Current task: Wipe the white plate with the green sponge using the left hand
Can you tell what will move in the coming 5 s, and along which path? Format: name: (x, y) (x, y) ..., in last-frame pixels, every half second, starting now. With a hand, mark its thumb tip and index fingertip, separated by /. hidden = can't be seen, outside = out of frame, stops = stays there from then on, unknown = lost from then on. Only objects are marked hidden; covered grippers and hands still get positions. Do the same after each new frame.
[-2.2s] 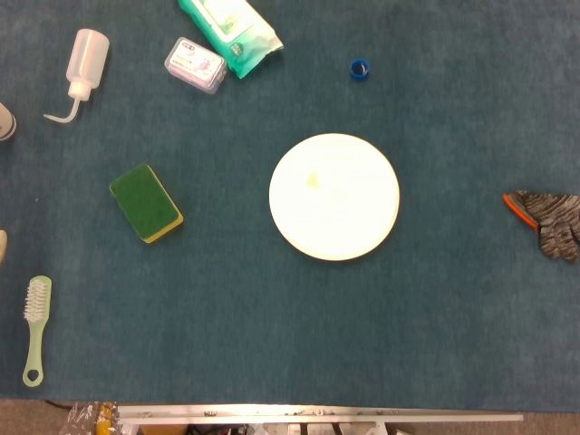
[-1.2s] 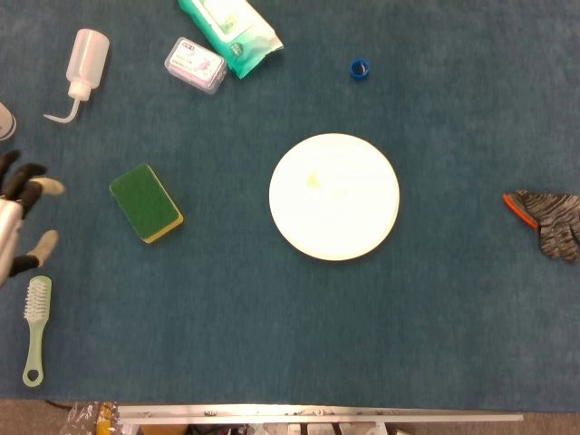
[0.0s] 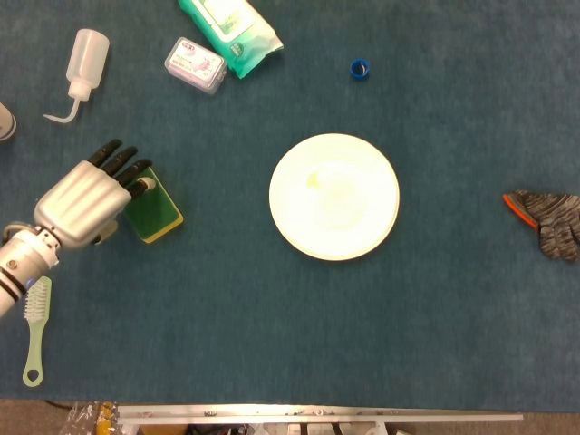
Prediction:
green and yellow sponge: (147, 203) (147, 203) (145, 201) (142, 200) (140, 202) (143, 206) (142, 206) (142, 204) (151, 197) (142, 192) (163, 193)
five-fingered robot hand: (116, 223)/(153, 184) (120, 212)/(162, 179) (124, 207)/(164, 174) (124, 205)/(163, 170) (116, 205)/(163, 164) (117, 205)/(164, 163) (123, 208)/(159, 173) (124, 206)/(156, 173) (128, 198)/(162, 161) (119, 193)/(150, 154) (141, 194)/(170, 153)

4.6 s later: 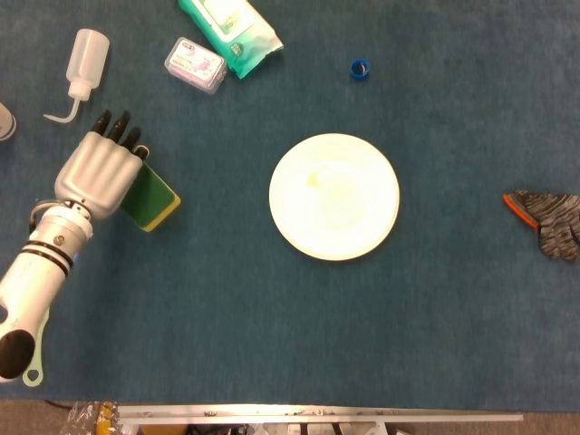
green and yellow sponge: (139, 191) (169, 193) (206, 188) (241, 183) (272, 178) (298, 183) (296, 183) (286, 180) (289, 181) (304, 193) (311, 206)
five-fingered robot hand: (116, 192)/(147, 152) (147, 194)/(176, 153) (184, 189)/(215, 148) (221, 185)/(253, 143) (252, 181)/(286, 140) (278, 186)/(314, 147) (275, 186)/(313, 147) (266, 183)/(303, 144) (270, 186)/(307, 147) (285, 198)/(324, 160) (292, 212)/(333, 176)

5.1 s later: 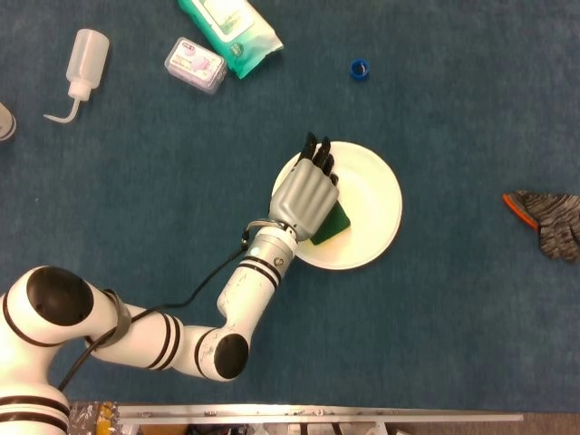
green and yellow sponge: (312, 208) (305, 207) (315, 203) (325, 196) (301, 188) (277, 176) (285, 178) (286, 178) (280, 175) (284, 176) (283, 169)
white round plate: (337, 206) (325, 208) (319, 209) stops
five-fingered robot hand: (293, 215)/(334, 179) (285, 212)/(327, 176) (294, 208)/(336, 171) (303, 200)/(345, 164) (280, 192)/(323, 157) (255, 184)/(300, 149) (261, 187)/(308, 154) (262, 188)/(310, 156) (256, 184)/(304, 153) (259, 183)/(308, 155) (258, 171)/(309, 148)

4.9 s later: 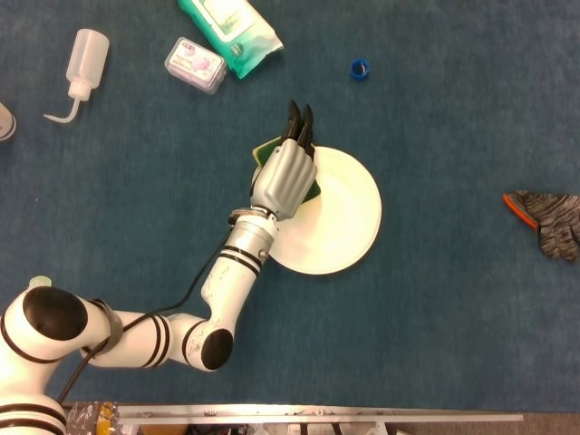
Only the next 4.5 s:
green and yellow sponge: (286, 170) (271, 165) (274, 173) (277, 183) (252, 186) (213, 189) (192, 181) (187, 178) stops
five-fingered robot hand: (261, 172)/(312, 150) (245, 166)/(296, 143) (249, 174)/(299, 152) (251, 183)/(301, 161) (226, 187)/(275, 157) (189, 187)/(233, 152) (164, 178)/(204, 137) (147, 174)/(179, 115) (95, 174)/(110, 114) (35, 178)/(36, 113)

